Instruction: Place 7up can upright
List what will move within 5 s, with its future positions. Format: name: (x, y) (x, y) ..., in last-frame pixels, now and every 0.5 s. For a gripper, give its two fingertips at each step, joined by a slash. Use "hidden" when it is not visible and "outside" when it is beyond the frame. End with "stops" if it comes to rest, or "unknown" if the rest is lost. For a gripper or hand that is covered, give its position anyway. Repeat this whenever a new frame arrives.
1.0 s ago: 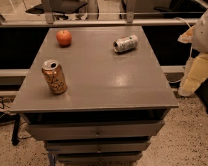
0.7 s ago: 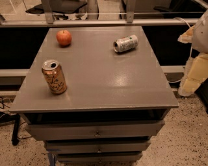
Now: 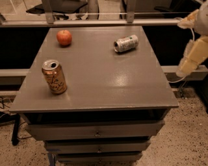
silver 7up can: (125, 44) (125, 44) (125, 44) (125, 44) (125, 44) (125, 44) (125, 44) (125, 44) (125, 43) (128, 42) (133, 40)
robot gripper with yellow fingers: (180, 75)/(179, 25) (161, 68)/(157, 20) (142, 60)/(136, 15) (126, 56)/(120, 13) (123, 55)/(115, 16) (124, 54)/(114, 19) (126, 55)/(114, 23) (127, 55)/(115, 29) (125, 50)/(118, 36) (127, 49)/(121, 35) (132, 46)/(125, 32)

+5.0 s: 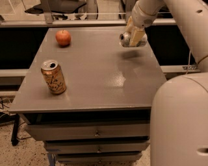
silver 7up can: (133, 40) (130, 34) (123, 34) (115, 38) (112, 46) (115, 51) (117, 54) (121, 53) (125, 51) (124, 52) (121, 52)
robot gripper with yellow fingers: (132, 46)/(125, 32) (128, 39)/(123, 27) (121, 38)/(118, 26) (113, 40)/(113, 28) (111, 48)/(112, 36) (114, 52)/(116, 41) (116, 54)/(118, 44) (121, 56)/(124, 46) (126, 58)/(129, 48) (141, 67)/(142, 46) (158, 71)/(157, 44)

